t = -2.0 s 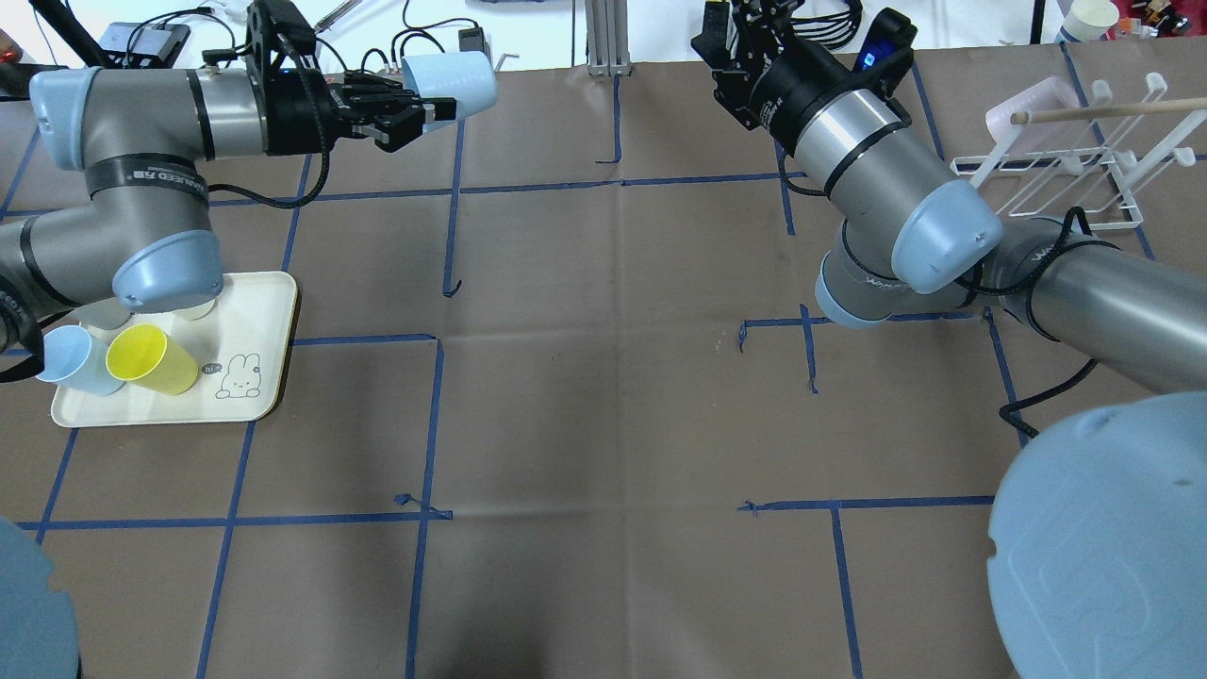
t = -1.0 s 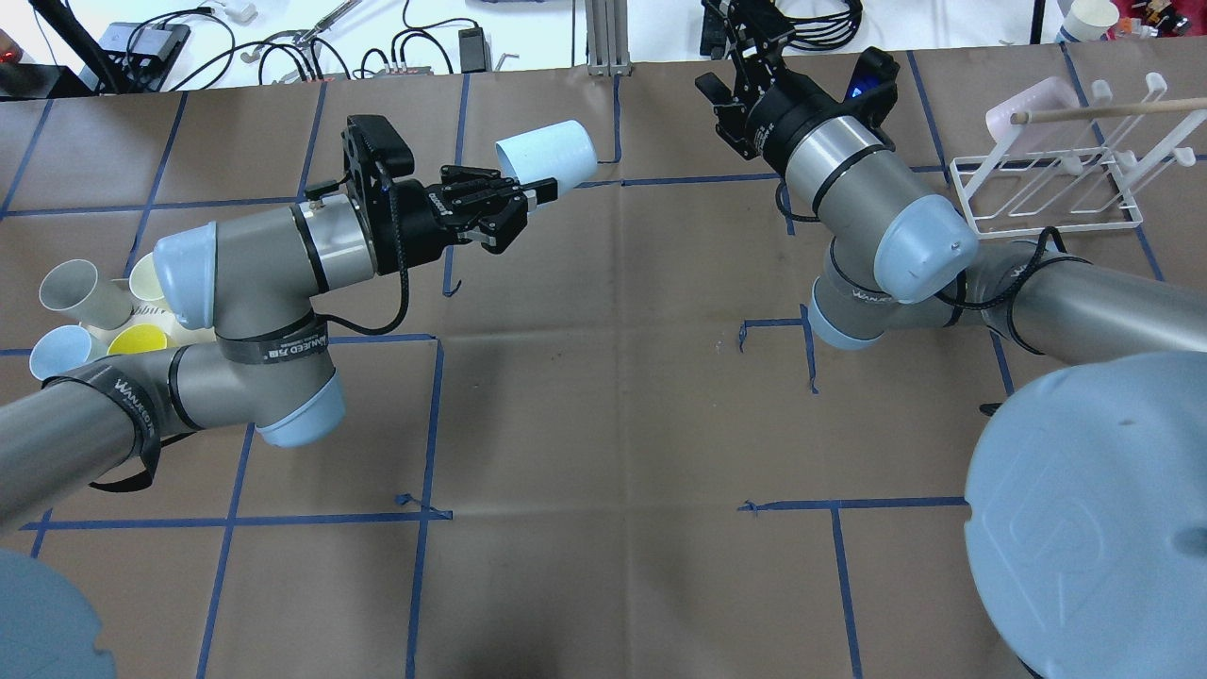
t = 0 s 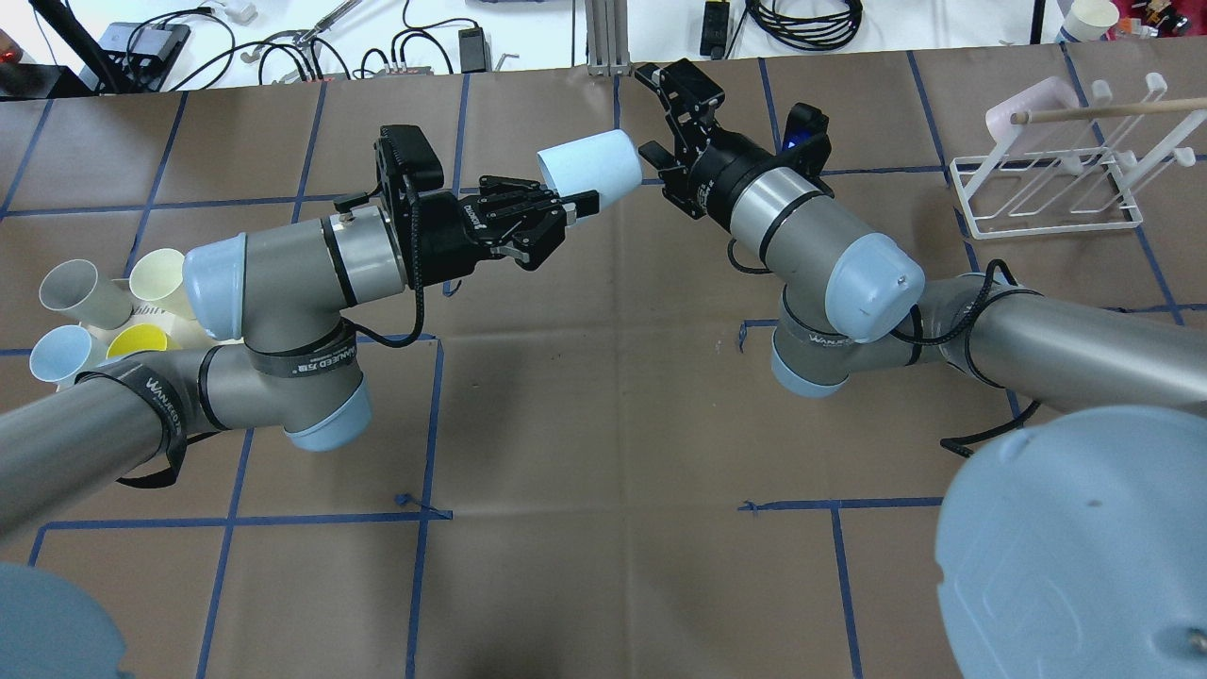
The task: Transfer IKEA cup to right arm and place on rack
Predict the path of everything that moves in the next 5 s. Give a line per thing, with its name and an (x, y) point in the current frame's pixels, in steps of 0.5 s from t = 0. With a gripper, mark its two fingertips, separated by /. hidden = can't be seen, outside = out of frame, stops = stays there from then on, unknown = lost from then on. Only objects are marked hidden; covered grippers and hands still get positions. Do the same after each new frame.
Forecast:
robot's right gripper: (644, 71)/(646, 143) (655, 68)/(654, 142) (659, 81)/(658, 154) (646, 83)/(646, 156) (635, 86)/(637, 159) (616, 96)/(620, 169) (610, 100)/(615, 173) (603, 103)/(609, 176) (601, 105)/(608, 177) (596, 112)/(602, 163) (596, 113)/(600, 161)

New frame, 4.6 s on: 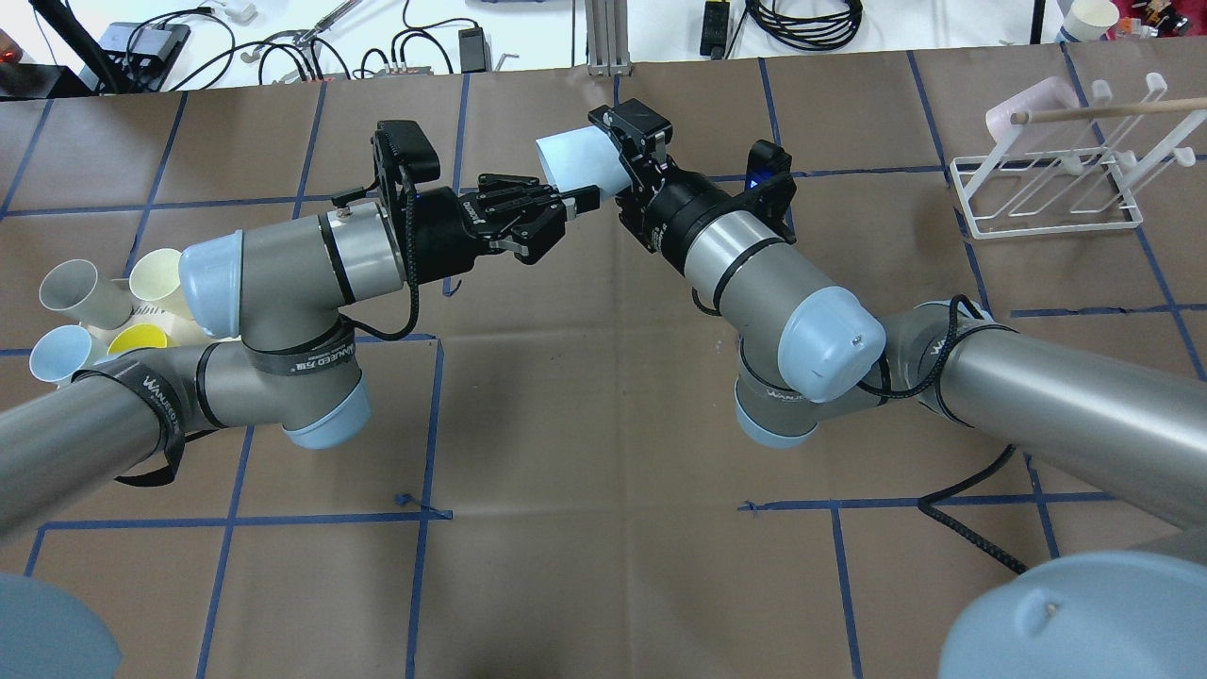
light blue cup: (586, 164) (586, 163) (588, 160) (623, 138) (706, 104) (818, 91) (945, 82) (1073, 73) (1169, 66) (1197, 51) (1197, 54)
robot's left gripper: (597, 193)/(599, 195) (583, 181)/(603, 199) (555, 164)/(595, 197) (492, 137)/(534, 148) (409, 144)/(464, 134) (324, 172)/(393, 156) (295, 187)/(373, 169) (280, 206)/(368, 189) (264, 215)/(357, 199) stops
robot's right gripper: (596, 112)/(601, 162) (596, 113)/(600, 161) (596, 111)/(601, 158) (622, 84)/(625, 133) (714, 44)/(723, 87) (806, 32)/(841, 47) (933, 20)/(982, 18) (1087, 6)/(1138, 2) (1173, 8)/outside outside (1205, 5)/outside

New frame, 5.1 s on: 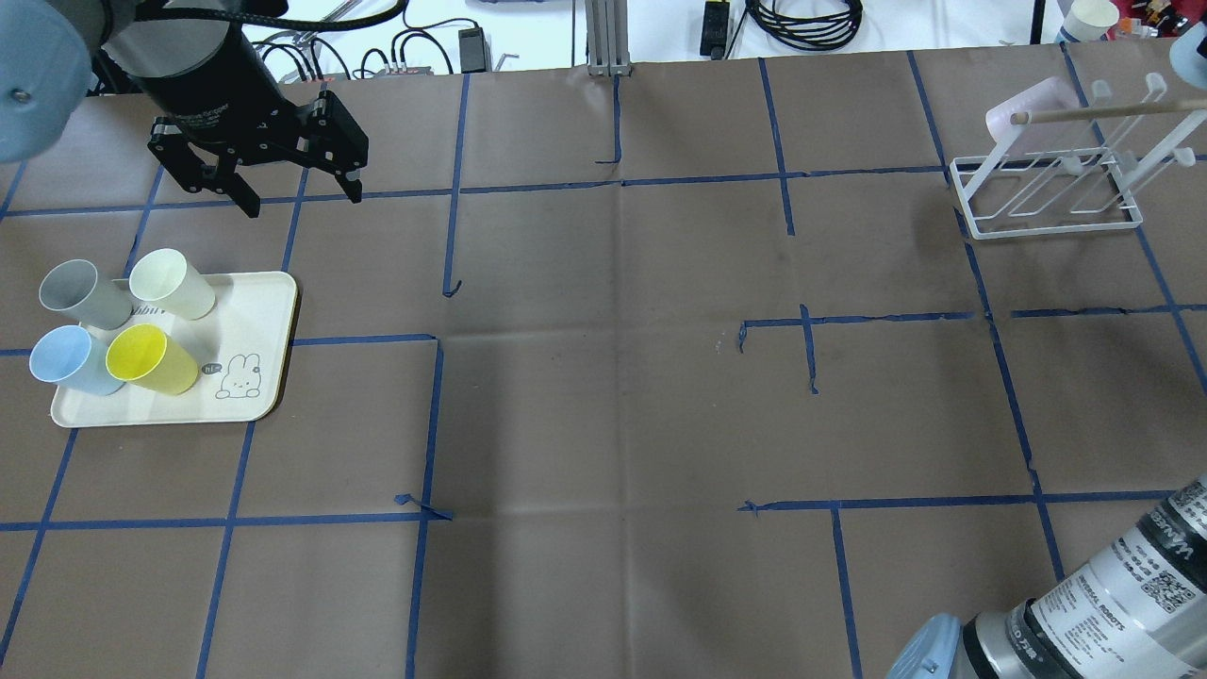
light blue cup: (1196, 55) (1179, 61) (1162, 68) (1151, 75) (1134, 92) (1130, 102) stops
robot's right gripper: (1205, 6)/outside (1189, 13)/outside (1162, 21)/(1203, 10) (1151, 32)/(1191, 22) (1148, 35)/(1191, 25) (1145, 38)/(1205, 25) (1162, 19)/outside outside outside outside (1078, 19)/(1148, 22)

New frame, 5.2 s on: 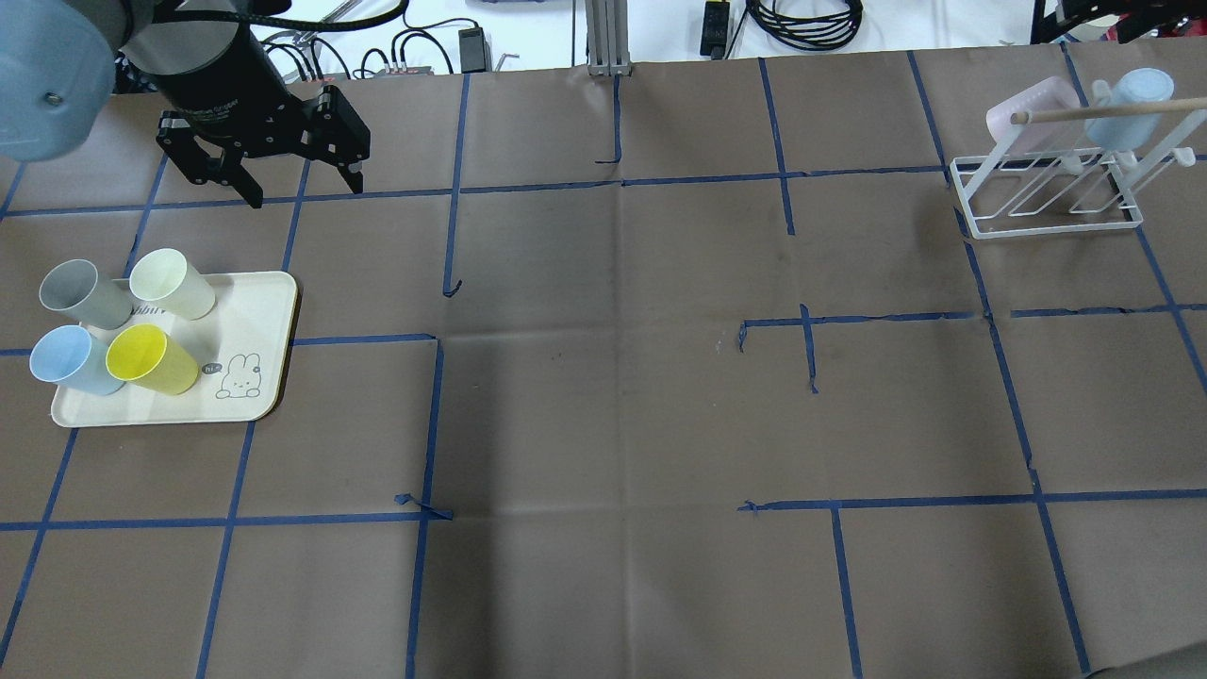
robot's right gripper: (1040, 37)/(1112, 39) (952, 95)/(1034, 88) (805, 220)/(889, 196) (768, 260)/(858, 236) (790, 263)/(888, 243) (813, 266)/(914, 250) (814, 262)/(916, 246) stops

